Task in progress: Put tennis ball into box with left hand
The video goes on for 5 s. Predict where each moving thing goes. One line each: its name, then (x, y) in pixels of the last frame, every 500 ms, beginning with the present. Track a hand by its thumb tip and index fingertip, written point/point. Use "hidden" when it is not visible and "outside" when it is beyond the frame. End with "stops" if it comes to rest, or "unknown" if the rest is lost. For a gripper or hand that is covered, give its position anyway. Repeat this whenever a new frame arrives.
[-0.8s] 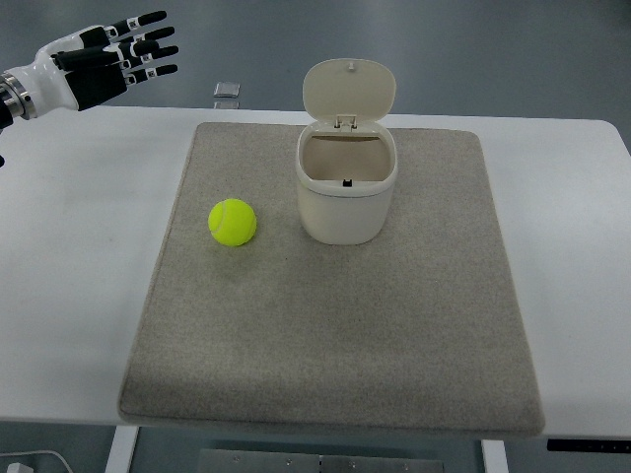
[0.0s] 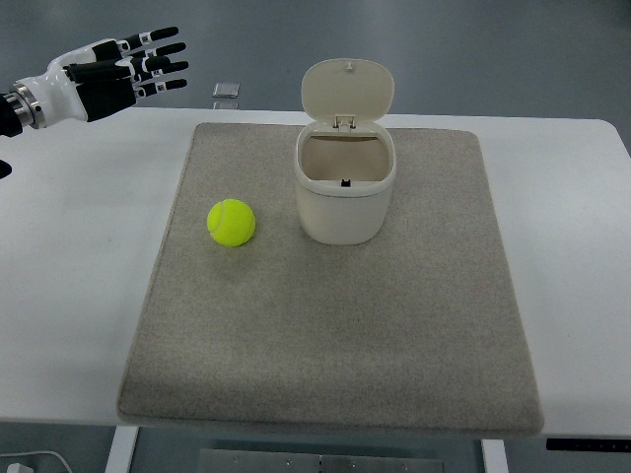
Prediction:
yellow tennis ball: (232, 223) (232, 223) (232, 223) (232, 223) (232, 222) (235, 220) (243, 208) (267, 179) (291, 149) (312, 132) (323, 134)
black and white robot hand: (169, 62)/(177, 31) (198, 125)/(212, 69) (205, 195)/(241, 128) (213, 228)/(253, 162) (221, 252)/(261, 191) (226, 242)/(255, 202) (235, 231)/(264, 188) (257, 203)/(290, 158) (279, 175)/(316, 129) (298, 159)/(338, 111) (301, 161)/(342, 110)

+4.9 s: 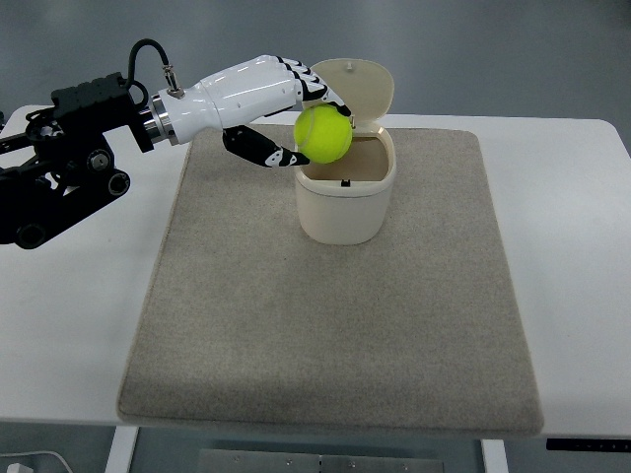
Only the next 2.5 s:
black and white robot hand: (309, 161)/(350, 113) (277, 163)/(313, 97) (246, 166)/(276, 80) (217, 163)/(241, 66) (196, 131)/(213, 63) (175, 100)/(185, 60)

